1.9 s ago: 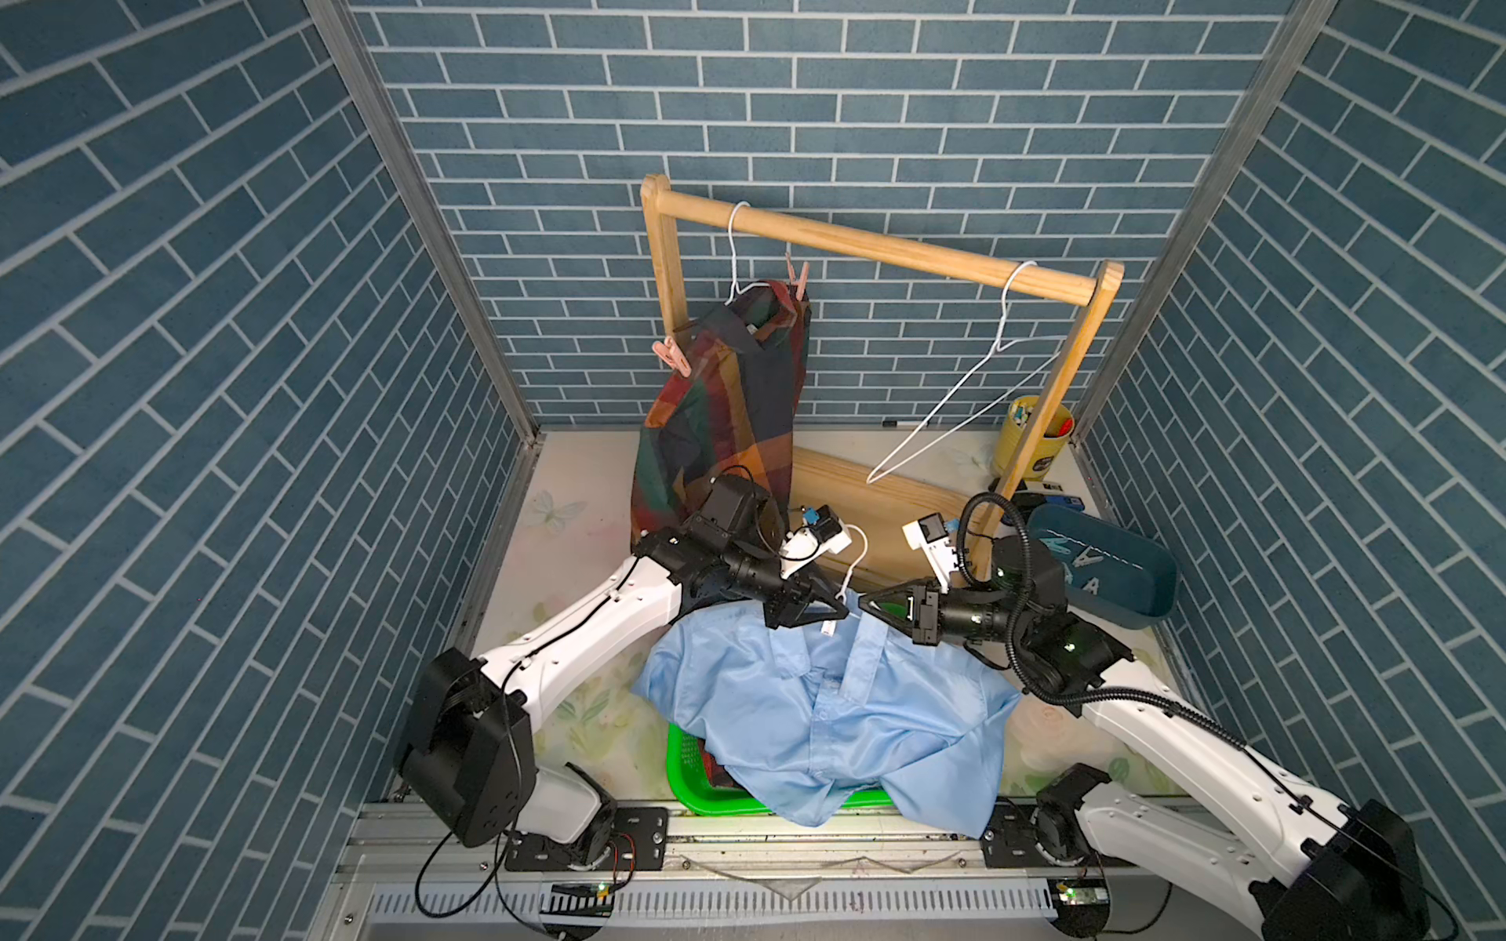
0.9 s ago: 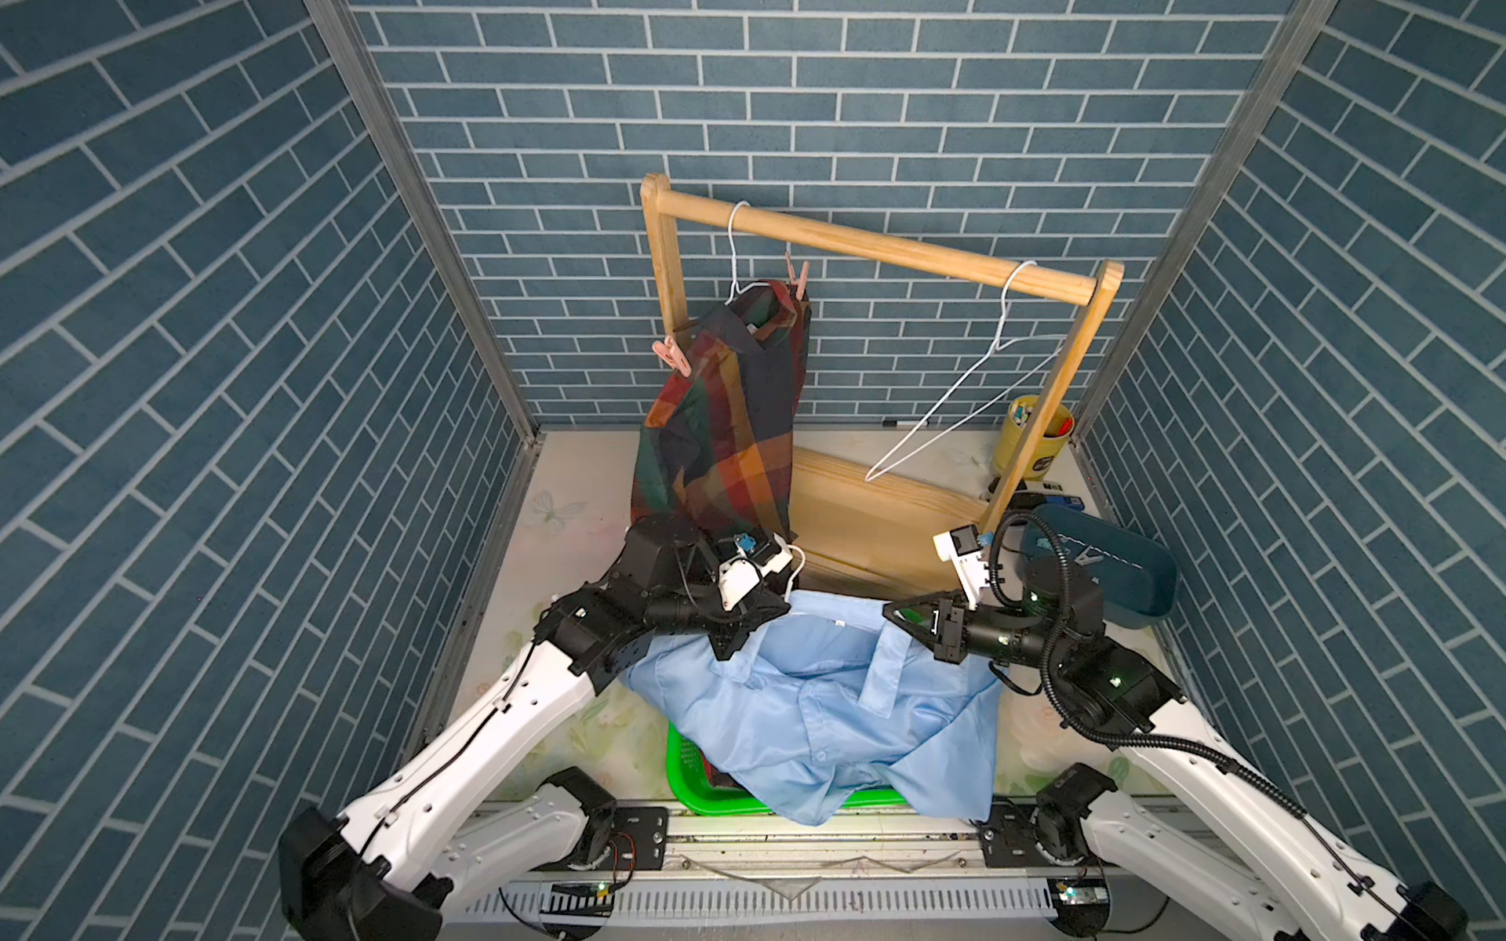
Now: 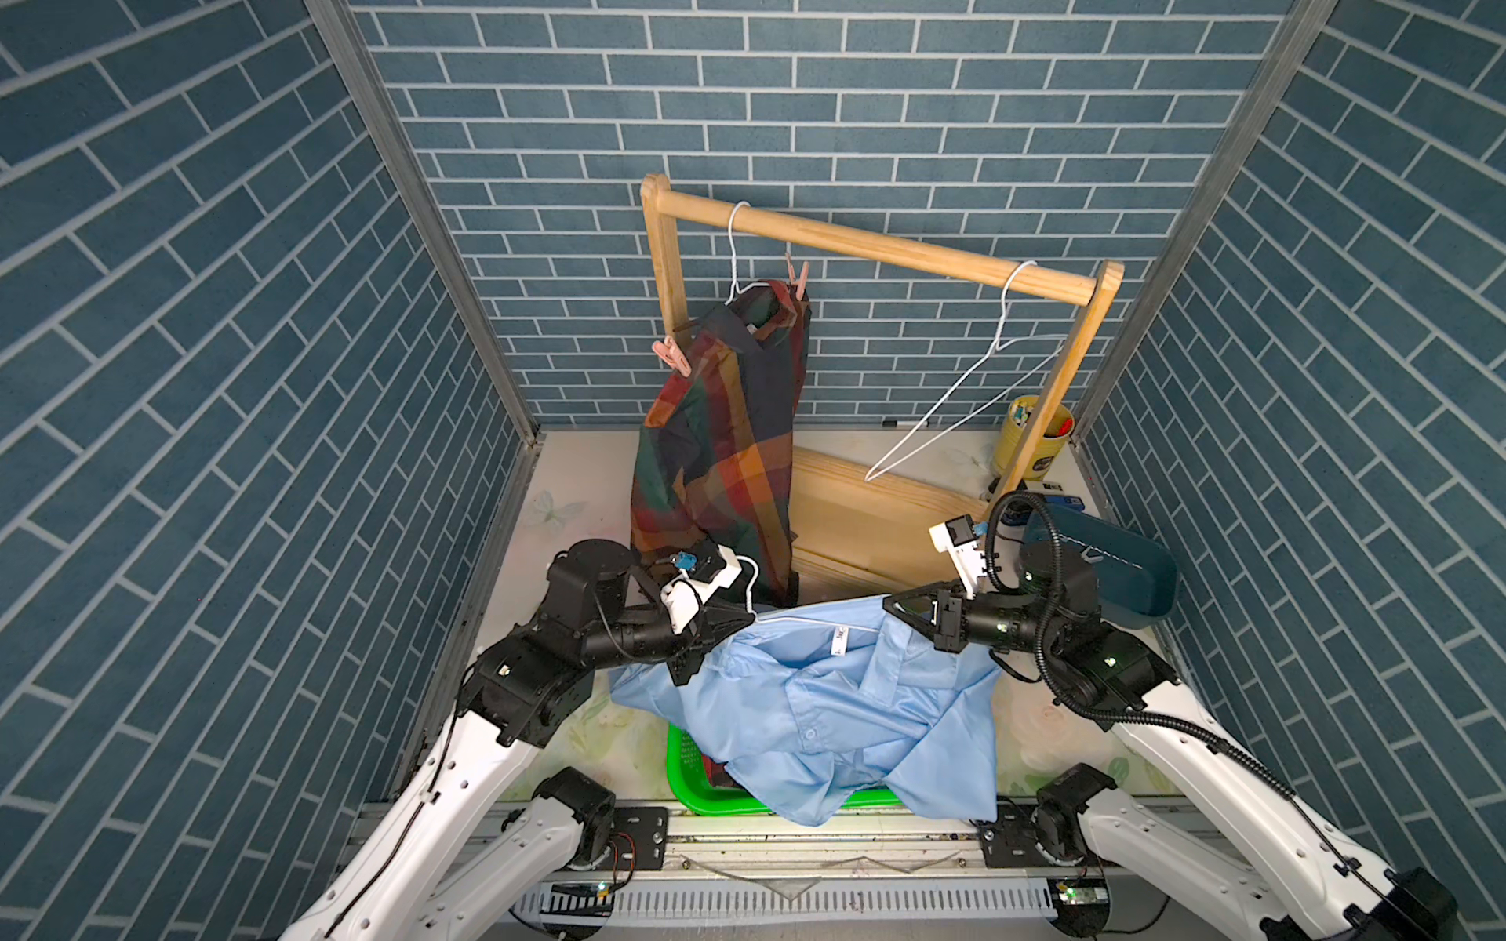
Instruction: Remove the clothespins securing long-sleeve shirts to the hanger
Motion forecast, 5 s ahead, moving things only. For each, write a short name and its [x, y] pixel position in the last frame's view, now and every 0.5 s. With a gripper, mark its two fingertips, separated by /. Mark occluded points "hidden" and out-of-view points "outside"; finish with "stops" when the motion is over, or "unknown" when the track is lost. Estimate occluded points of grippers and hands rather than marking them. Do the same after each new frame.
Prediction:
white wire hanger: [741, 628] [725, 612] [751, 611] [777, 610] [801, 613] [820, 619] [827, 619] [826, 618] [826, 617] [837, 621] [863, 628]
robot's left gripper: [748, 614]/[749, 617] [723, 597]/[725, 599] [722, 578]/[724, 580] [772, 585]/[774, 588] [787, 587]/[789, 589] [817, 589]/[818, 591] [819, 595]/[820, 597] [818, 597]/[819, 599] [817, 593]/[818, 596] [813, 580]/[821, 604] [758, 534]/[788, 570]
robot's right gripper: [889, 600]/[890, 600] [921, 602]/[922, 602] [890, 601]/[891, 601] [911, 605]/[932, 602] [982, 596]/[1016, 593] [856, 598]/[876, 575] [855, 609]/[870, 586] [898, 635]/[911, 617] [903, 642]/[904, 641] [910, 640]/[911, 639] [941, 652]/[941, 651]

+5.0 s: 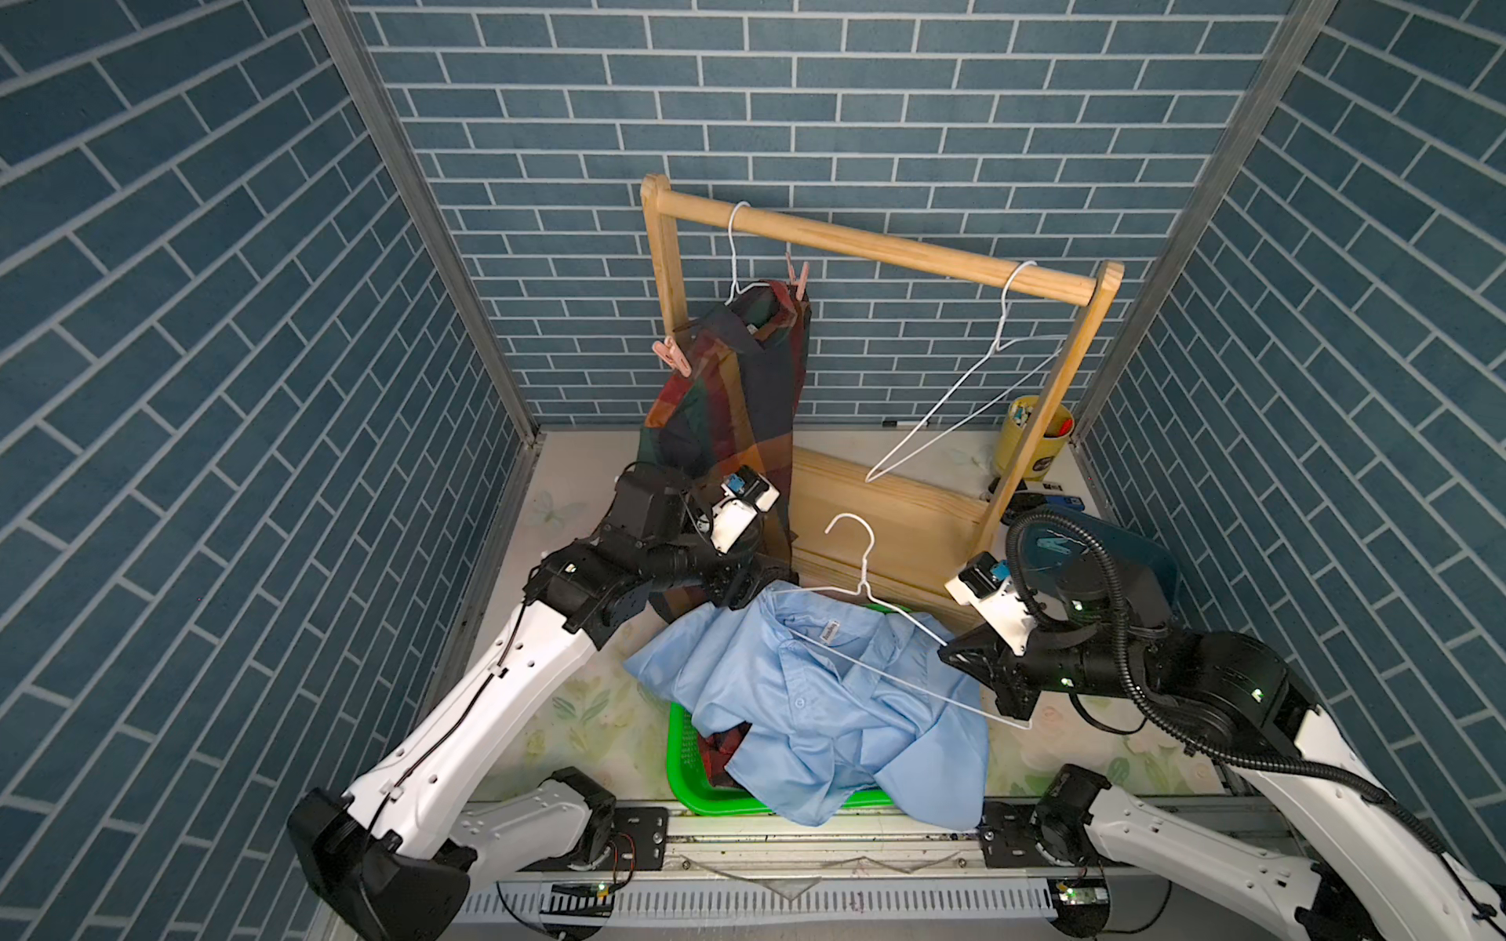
white wire hanger: [864, 628] [922, 632] [938, 575] [889, 464] [837, 392] [864, 372] [993, 352] [1035, 339] [981, 337] [949, 347] [930, 363]
white wire hanger: [972, 391] [972, 391] [972, 391] [972, 391] [972, 391] [972, 391] [1021, 389] [1053, 391] stops
robot's left gripper: [758, 534]/[788, 570] [695, 597]/[733, 617] [732, 652]/[769, 676] [756, 698]/[790, 726] [760, 694]/[794, 722] stops
robot's right gripper: [941, 652]/[941, 651] [996, 664]/[996, 662] [1017, 629]/[1018, 627] [949, 507]/[951, 506] [889, 437]/[890, 436] [920, 428]/[921, 427] [1057, 398]/[1059, 398] [1038, 390]/[1040, 390] [986, 373]/[988, 373] [956, 386]/[957, 386] [918, 402]/[968, 406]

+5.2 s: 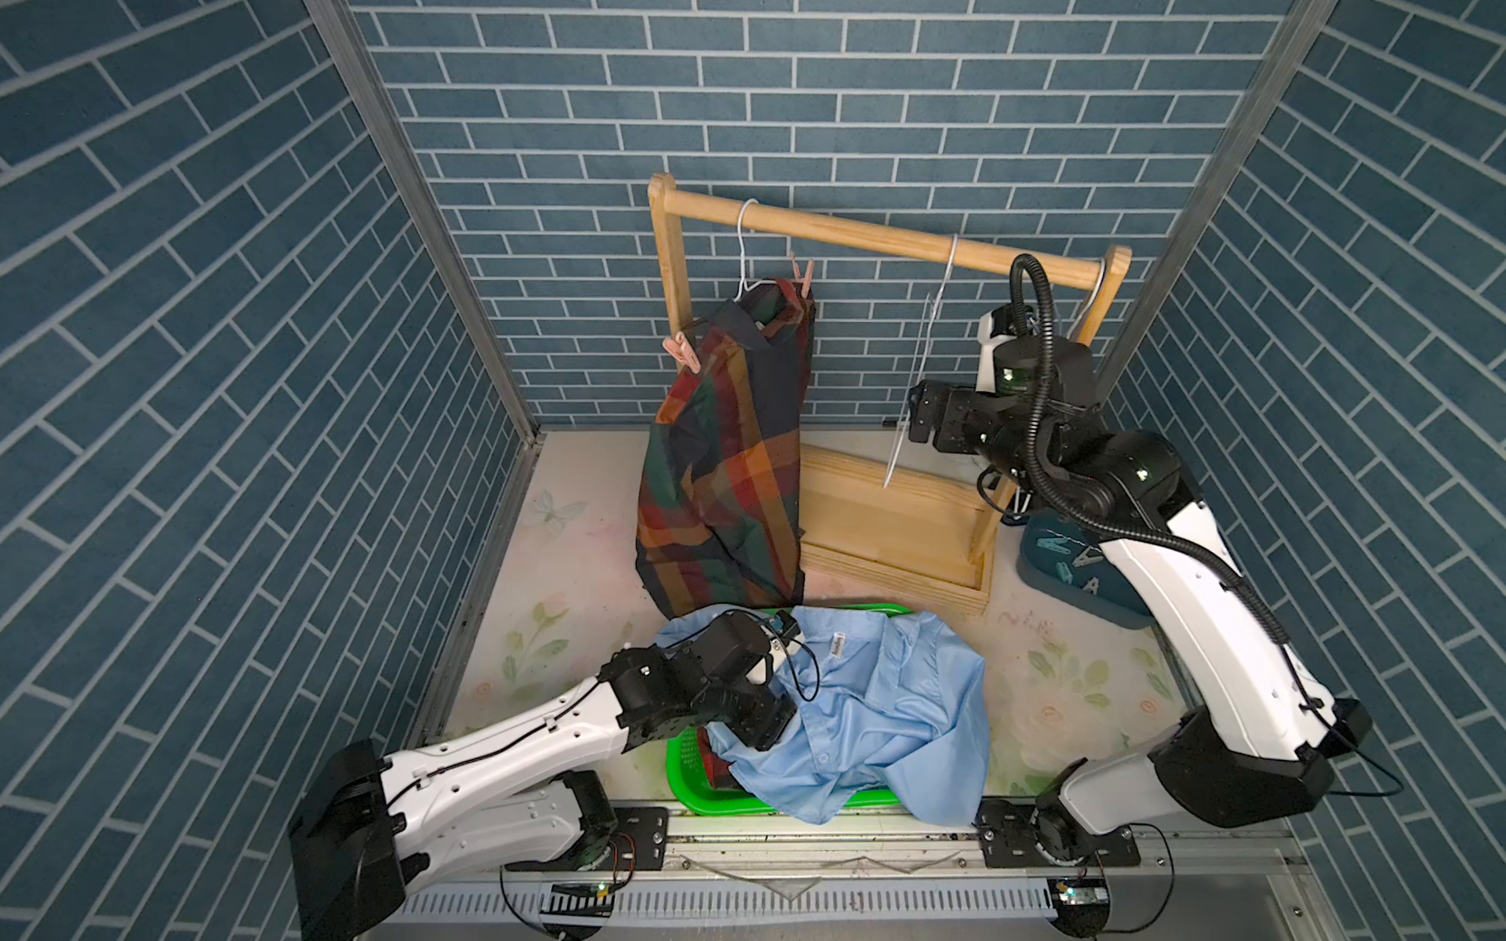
light blue shirt: [838, 708] [850, 706] [850, 706] [850, 706] [842, 703] [834, 683] [852, 684] [875, 683] stops
green plastic basket: [805, 708] [805, 708] [805, 708] [805, 708] [803, 705] [797, 693] [817, 688] [846, 683] stops
robot's left gripper: [765, 688]/[797, 719] [831, 712]/[863, 749] [814, 725]/[850, 756] [803, 732]/[840, 758] [802, 729]/[851, 765] [797, 715]/[848, 751] [812, 717]/[862, 754] [856, 701]/[904, 742] [815, 693]/[864, 741] [771, 630]/[829, 673] [664, 519]/[737, 543]
robot's right gripper: [912, 393]/[983, 399] [1015, 412]/[1089, 421] [1084, 540]/[1156, 555] [961, 674]/[1021, 699] [926, 684]/[956, 704] [931, 661]/[934, 663] [940, 673]/[952, 677] [954, 658]/[954, 658] [902, 638]/[902, 639] [884, 649]/[914, 655] [907, 626]/[960, 631]

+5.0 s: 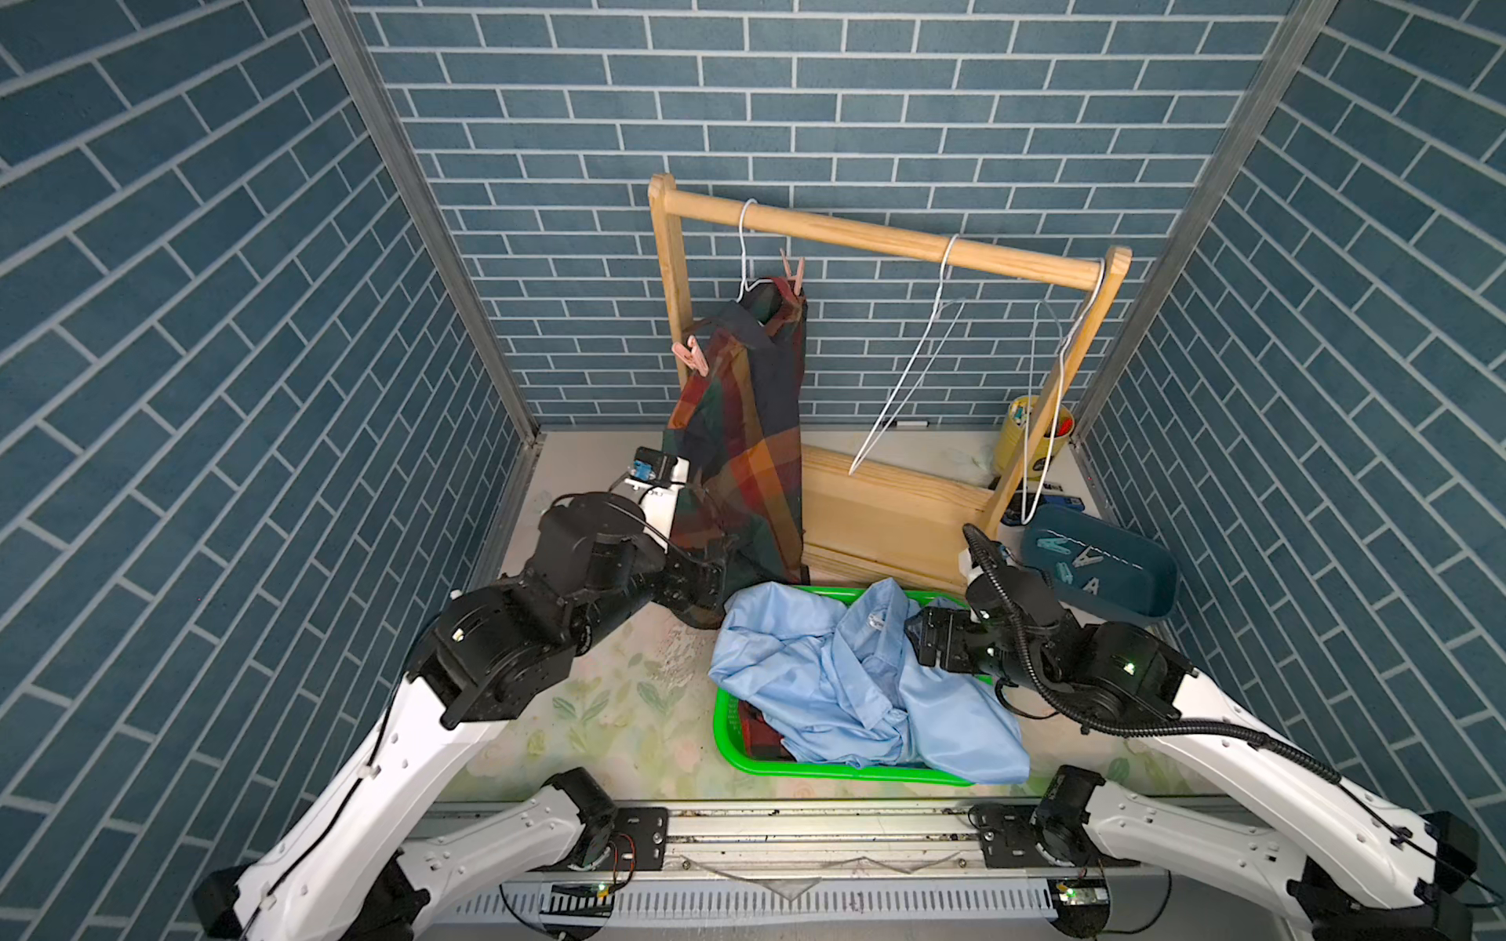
dark plaid shirt: [732, 463] [732, 463] [736, 465] [740, 466] [741, 466] [742, 465] [746, 461] [755, 433] [828, 416] [862, 411] [878, 400]
white wire hanger: [741, 322] [741, 322] [745, 324] [751, 326] [754, 327] [757, 327] [767, 325] [784, 289] [850, 268] [873, 255] [913, 223]
pink clothespin: [692, 355] [692, 355] [705, 359] [729, 363] [744, 366] [757, 366] [791, 362] [828, 329] [934, 294] [996, 304] [1078, 301]
pink clothespin: [793, 275] [793, 275] [786, 273] [772, 268] [764, 266] [757, 266] [737, 263] [737, 228] [774, 209] [746, 198] [739, 151]
robot's left gripper: [664, 519]/[737, 543] [560, 457]/[630, 441] [627, 435]/[689, 428] [668, 431]/[727, 430] [697, 431]/[756, 434] [702, 440]/[762, 444] [682, 438]/[745, 444] [641, 446]/[711, 453] [629, 459]/[701, 465] [632, 468]/[703, 474] [624, 458]/[681, 439]
robot's right gripper: [907, 626]/[960, 631] [850, 530]/[915, 522] [740, 352]/[804, 354] [722, 419]/[778, 413] [730, 405]/[775, 401] [737, 410]/[745, 409] [783, 407]/[784, 407] [817, 378]/[818, 377] [913, 356]/[914, 355] [954, 382]/[956, 381] [1026, 377]/[1027, 376]

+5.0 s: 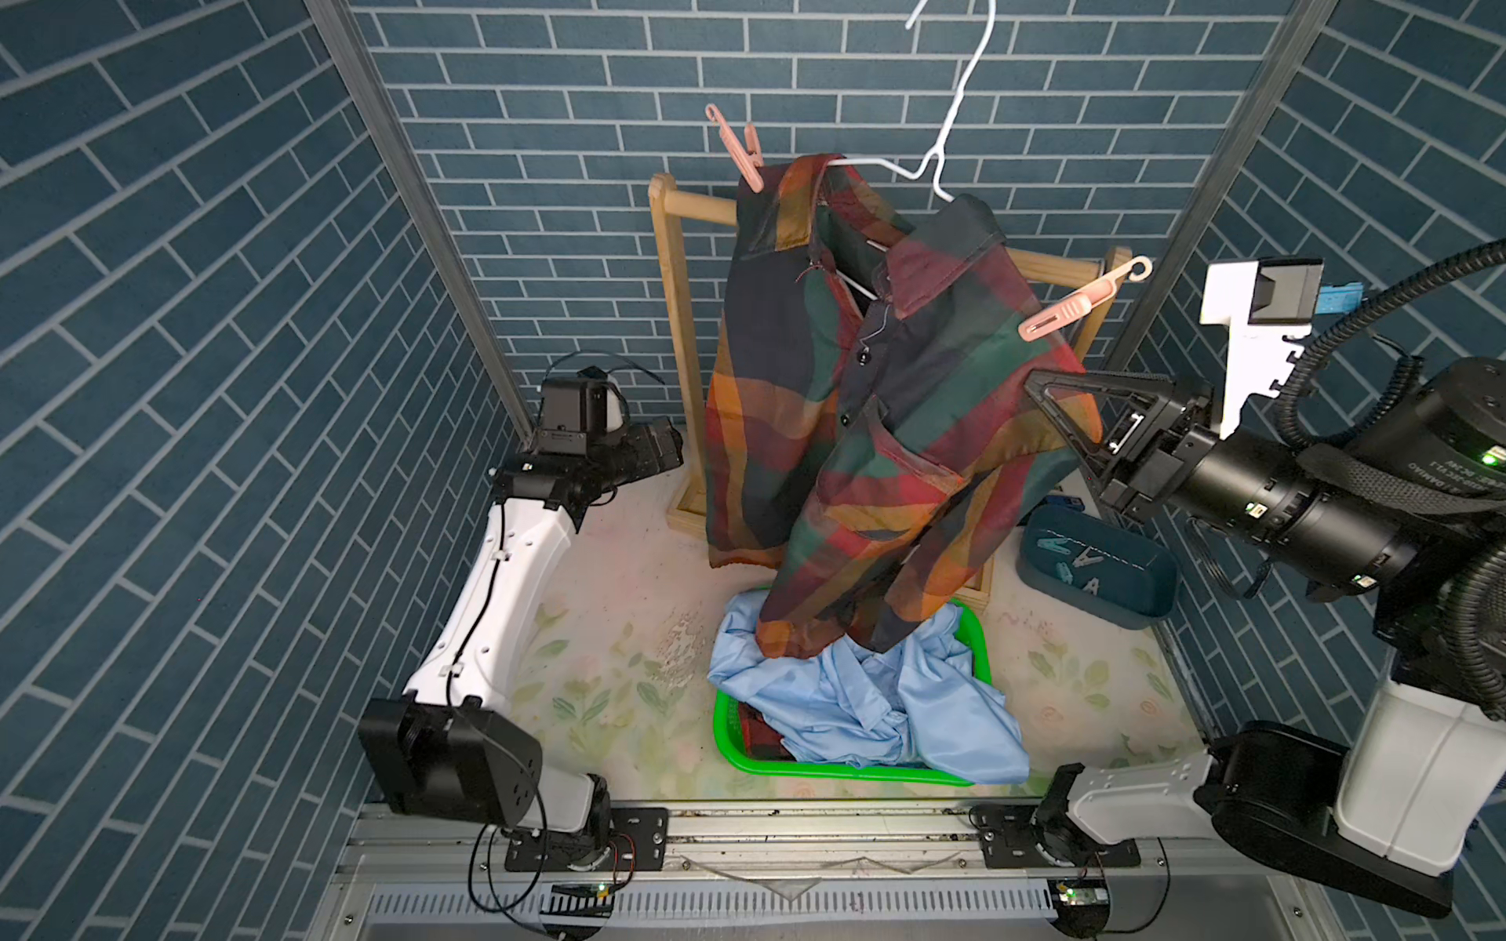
dark plaid shirt: [878, 400] [852, 409] [854, 369] [881, 365] [886, 402] [875, 508] [891, 605] [888, 665] [881, 676] stops
white wire hanger: [913, 223] [833, 216] [897, 179] [935, 164] [926, 194] [874, 322] [886, 466] [866, 537] [842, 562] stops
pink clothespin: [1078, 301] [981, 273] [1089, 263] [1147, 268] [1133, 301] [1042, 404] [1019, 527] [977, 579] [953, 595] stops
pink clothespin: [739, 151] [682, 167] [678, 68] [691, 42] [680, 90] [673, 258] [736, 396] [760, 475] hidden hidden hidden
robot's left gripper: [624, 458]/[681, 439] [761, 507]/[821, 515] [659, 504]/[729, 503] [531, 433]/[607, 402] [695, 433]/[758, 433] [743, 559]/[801, 576] [755, 608]/[811, 624] [687, 592]/[752, 604] [709, 501]/[762, 546] [768, 476]/[785, 524] [796, 519]/[801, 561]
robot's right gripper: [1026, 377]/[1027, 376] [948, 348]/[949, 348] [1026, 346]/[1026, 345] [1074, 348]/[1075, 347] [1085, 360]/[1085, 359] [972, 485]/[973, 484] [999, 579]/[1000, 578] [953, 628]/[954, 627] [937, 644]/[938, 643] stops

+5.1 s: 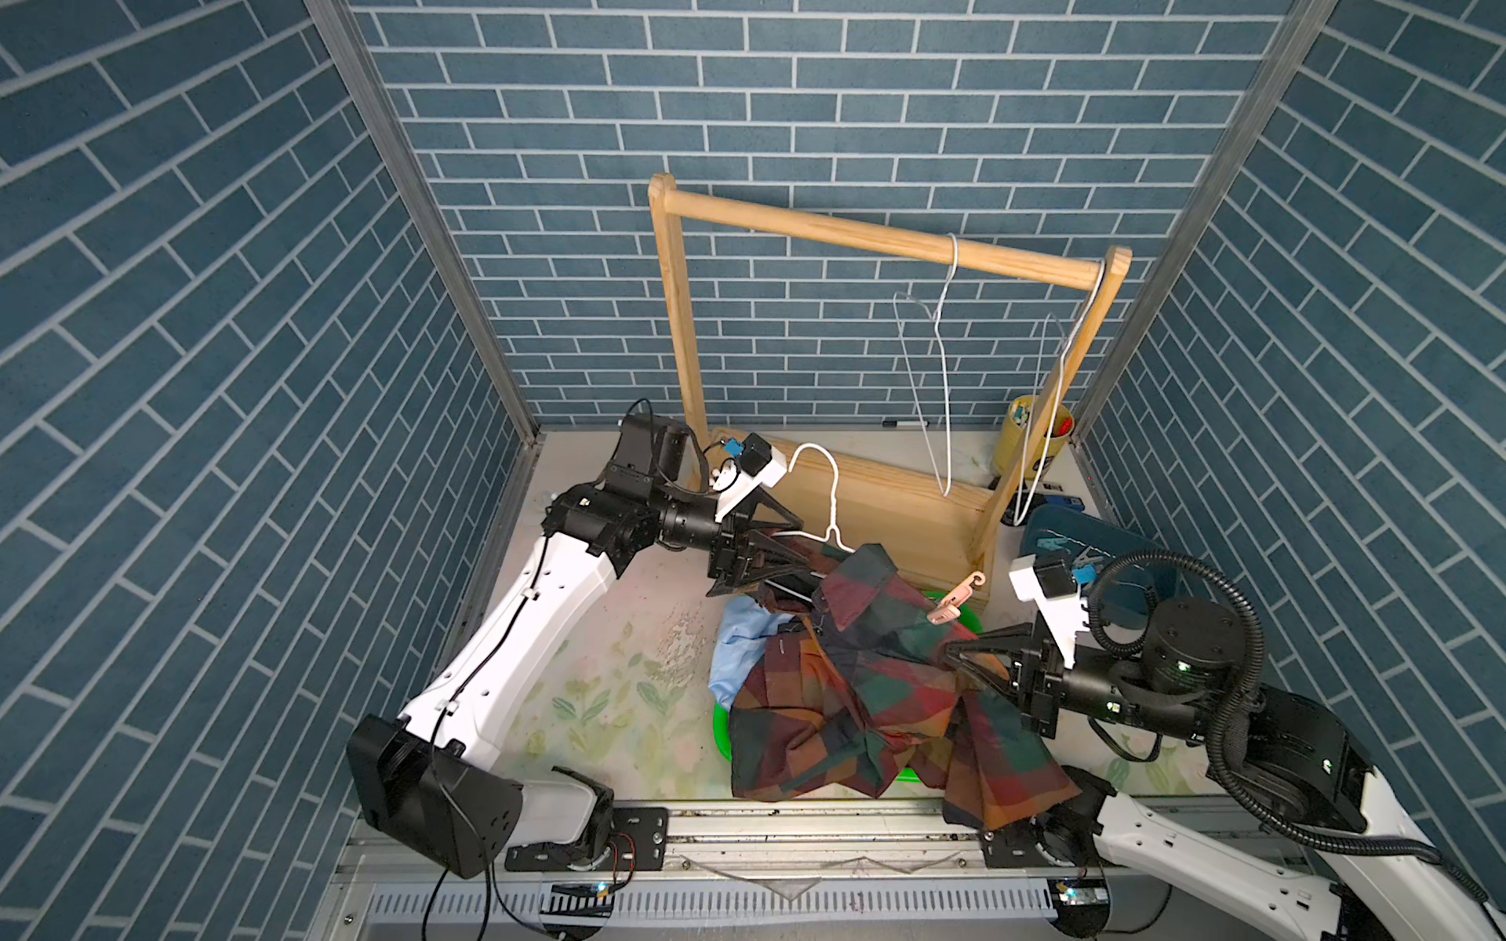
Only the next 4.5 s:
dark plaid shirt: [880, 680] [879, 680] [878, 662] [869, 630] [858, 624] [865, 665] [871, 673] stops
white wire hanger: [838, 565] [836, 566] [827, 546] [815, 507] [812, 501] [832, 572] [835, 593] [834, 606] [834, 620] [833, 630]
pink clothespin: [955, 598] [960, 590] [956, 541] [935, 476] [916, 461] [926, 529] [921, 550] [926, 562] [930, 574] [934, 583]
robot's left gripper: [801, 525]/[805, 564] [808, 551]/[808, 554] [796, 537]/[796, 540] [769, 472]/[771, 475] [776, 495]/[778, 499] [793, 566]/[795, 570] [801, 594]/[802, 598] [814, 611]/[815, 614] [810, 618]/[811, 621] [815, 623]/[817, 627]
robot's right gripper: [944, 647]/[944, 646] [952, 641]/[953, 640] [934, 640]/[965, 592] [970, 594]/[1020, 553] [975, 608]/[1027, 576] [944, 533]/[1003, 513] [940, 531]/[993, 544] [919, 548]/[972, 585] [919, 568]/[961, 605] [922, 561]/[949, 589]

